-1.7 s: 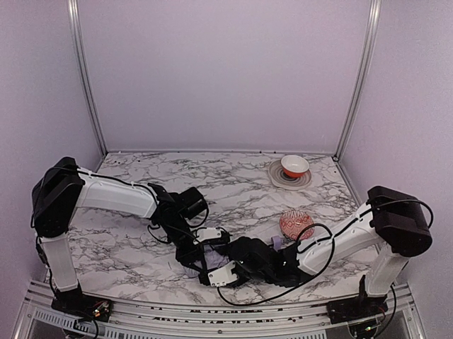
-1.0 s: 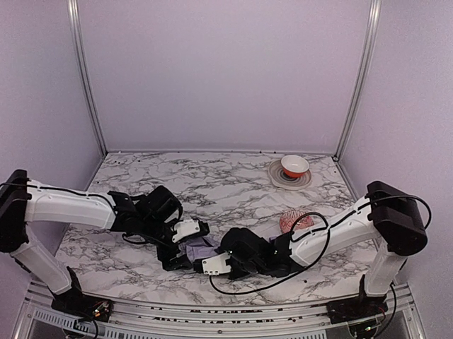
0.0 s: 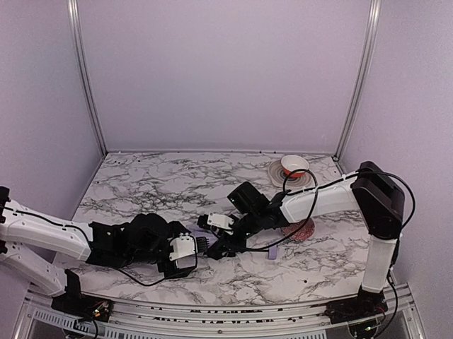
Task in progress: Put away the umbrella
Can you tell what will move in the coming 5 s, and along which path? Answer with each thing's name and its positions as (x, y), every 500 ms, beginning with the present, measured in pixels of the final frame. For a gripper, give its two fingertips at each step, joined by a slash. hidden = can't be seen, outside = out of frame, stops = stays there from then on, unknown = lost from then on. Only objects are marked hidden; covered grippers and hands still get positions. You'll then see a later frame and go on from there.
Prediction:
lavender folding umbrella: (222, 244) (222, 246) (223, 246) (223, 247) (223, 247) (223, 247) (222, 246) (221, 245) (222, 237) (234, 214) (237, 200)
robot's left gripper: (189, 232)/(195, 266) (201, 238)/(199, 261) (203, 247)/(202, 258) (203, 246)/(202, 257) (203, 247)/(202, 257) (203, 247)/(202, 257) (201, 246)/(200, 256) (199, 238)/(200, 263) (193, 212)/(202, 244) (183, 214)/(192, 233) (193, 208)/(202, 225)
robot's right gripper: (216, 252)/(217, 245) (215, 257)/(215, 251) (218, 262)/(219, 250) (236, 256)/(238, 232) (225, 264)/(230, 235) (223, 269)/(225, 241) (219, 262)/(220, 244) (217, 256)/(218, 248) (221, 246)/(223, 238) (234, 217)/(237, 209) (237, 202)/(240, 194)

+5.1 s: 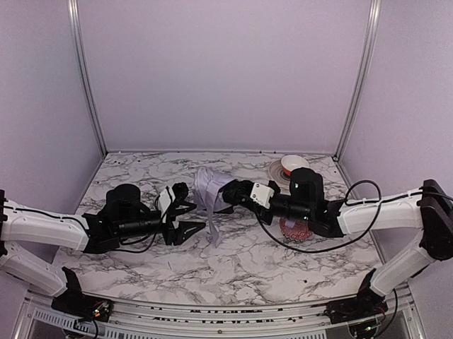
lavender folding umbrella: (237, 198) (230, 168) (231, 133) (230, 133) (230, 134) (230, 134) (232, 133) (235, 131) (246, 131) (250, 156) (242, 197)
robot's left gripper: (196, 207)/(205, 225) (191, 192)/(202, 221) (159, 167)/(174, 183) (200, 172)/(209, 193) (209, 187)/(210, 198) (202, 170)/(203, 194) (217, 185)/(213, 203) (211, 201)/(211, 201) (205, 200)/(205, 200) (217, 184)/(217, 184) (223, 158)/(223, 158)
robot's right gripper: (237, 201)/(240, 192) (232, 171)/(235, 161) (237, 138)/(241, 126) (236, 137)/(239, 125) (236, 140)/(238, 129) (236, 142)/(238, 131) (237, 144)/(239, 133) (241, 133)/(244, 122) (253, 128)/(256, 120) (262, 156)/(259, 146) (247, 207)/(242, 196)

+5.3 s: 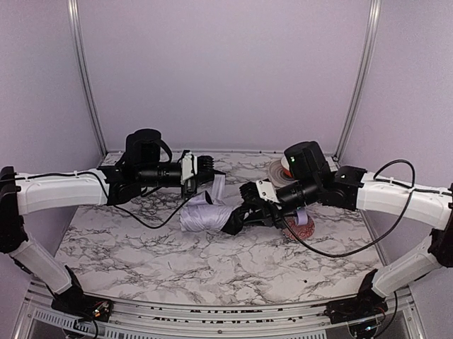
lavender folding umbrella: (236, 217) (230, 227) (227, 249) (230, 251) (230, 254) (228, 258) (228, 257) (228, 256) (234, 236) (243, 205) (238, 192)
robot's left gripper: (223, 173)/(223, 173) (220, 211)/(220, 211) (212, 237)/(212, 237) (210, 249)/(210, 249) (207, 270)/(207, 270) (206, 271)/(206, 271) (206, 271)/(206, 271) (206, 270)/(206, 270) (197, 239)/(204, 268) (174, 206)/(185, 220) (201, 201)/(212, 220)
robot's right gripper: (238, 227)/(235, 217) (233, 234)/(233, 228) (232, 248)/(233, 244) (231, 254)/(233, 250) (233, 267)/(240, 247) (218, 253)/(223, 227) (212, 266)/(218, 250) (211, 263)/(213, 257) (217, 251)/(220, 245) (232, 201)/(235, 193) (223, 198)/(225, 186)

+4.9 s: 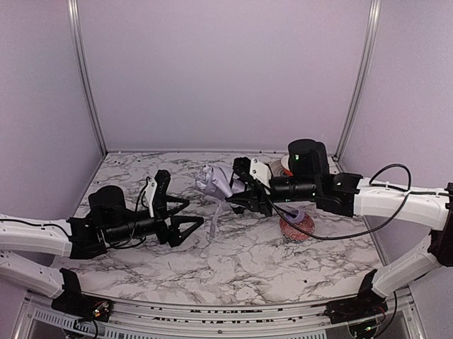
lavender folding umbrella: (239, 193) (235, 189) (236, 190) (242, 209) (239, 235) (241, 232) (241, 232) (238, 232) (235, 228) (241, 219) (247, 209)
robot's left gripper: (189, 203)/(203, 221) (215, 212)/(219, 228) (216, 224)/(216, 224) (214, 234)/(214, 234) (211, 254)/(211, 254) (215, 254)/(216, 254) (214, 255)/(214, 255) (221, 240)/(221, 240) (214, 185)/(214, 185) (210, 173)/(210, 173) (231, 193)/(231, 193)
robot's right gripper: (227, 198)/(229, 187) (221, 196)/(222, 184) (221, 192)/(222, 180) (229, 213)/(232, 206) (226, 236)/(231, 230) (229, 236)/(241, 220) (234, 243)/(244, 228) (236, 238)/(239, 234) (228, 237)/(231, 231) (229, 237)/(231, 231) (235, 224)/(238, 220)

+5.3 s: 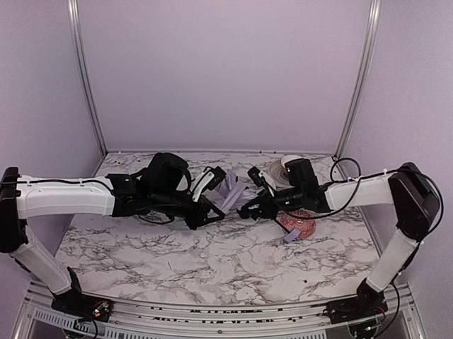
lavender folding umbrella: (251, 203) (261, 181) (251, 212) (236, 245) (226, 257) (225, 260) (227, 262) (228, 257) stops
robot's left gripper: (224, 218)/(224, 218) (228, 207)/(228, 208) (234, 209)/(234, 209) (226, 219)/(226, 219) (207, 238)/(207, 239) (205, 247)/(205, 247) (208, 263)/(208, 263) (235, 267)/(235, 267) (208, 202)/(220, 224) (200, 233)/(213, 248) (203, 240)/(215, 254)
robot's right gripper: (244, 208)/(246, 205) (259, 193)/(258, 188) (254, 229)/(251, 219) (238, 249)/(236, 240) (222, 259)/(220, 251) (222, 257)/(221, 250) (226, 261)/(224, 256) (228, 254)/(226, 249) stops

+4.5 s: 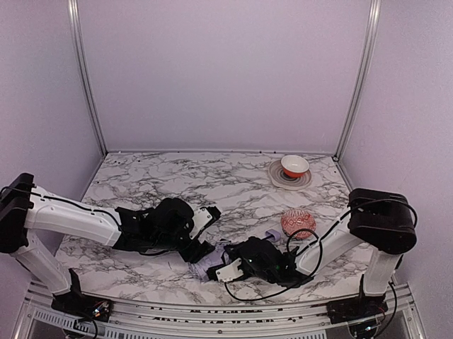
lavender folding umbrella: (228, 258) (228, 258) (228, 262) (230, 272) (232, 274) (232, 274) (230, 274) (229, 272) (229, 272) (228, 270) (225, 269)
robot's left gripper: (200, 233)/(213, 248) (203, 240)/(215, 254) (205, 238)/(216, 253) (204, 241)/(215, 261) (204, 242)/(209, 263) (208, 245)/(212, 263) (210, 255)/(212, 266) (212, 255)/(213, 263) (212, 256)/(212, 259) (209, 249)/(209, 249) (207, 243)/(207, 243)
robot's right gripper: (229, 253)/(227, 247) (228, 253)/(226, 247) (228, 258)/(225, 231) (238, 296)/(226, 265) (232, 267)/(235, 236) (230, 286)/(234, 261) (226, 284)/(229, 263) (227, 280)/(228, 267) (227, 280)/(228, 267) (224, 278)/(225, 268) (220, 278)/(221, 268)

